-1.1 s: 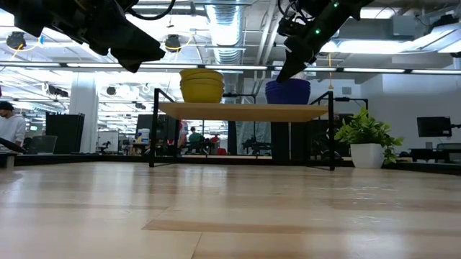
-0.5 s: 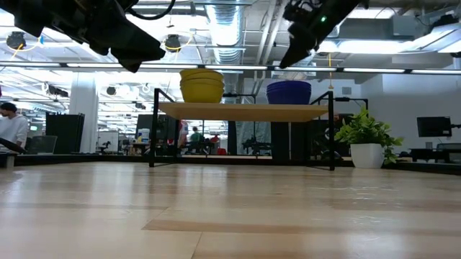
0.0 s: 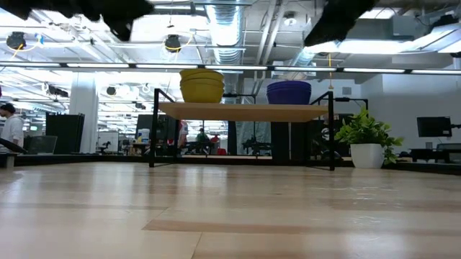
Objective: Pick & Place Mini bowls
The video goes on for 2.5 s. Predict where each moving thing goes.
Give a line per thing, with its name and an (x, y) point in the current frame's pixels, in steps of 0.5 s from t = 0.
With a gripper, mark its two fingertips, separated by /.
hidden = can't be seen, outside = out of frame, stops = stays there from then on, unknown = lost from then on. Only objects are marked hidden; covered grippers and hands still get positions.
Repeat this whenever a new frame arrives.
robot's left gripper: (158, 11)/(152, 2) (111, 9)/outside (112, 35)/(103, 25) (114, 36)/(104, 27) (116, 53)/(107, 44) (117, 78)/(109, 72)
robot's right gripper: (303, 45)/(304, 47) (358, 12)/(350, 19) (383, 42)/(374, 49) (385, 48)/(375, 54) (385, 53)/(376, 59) (385, 53)/(376, 59)

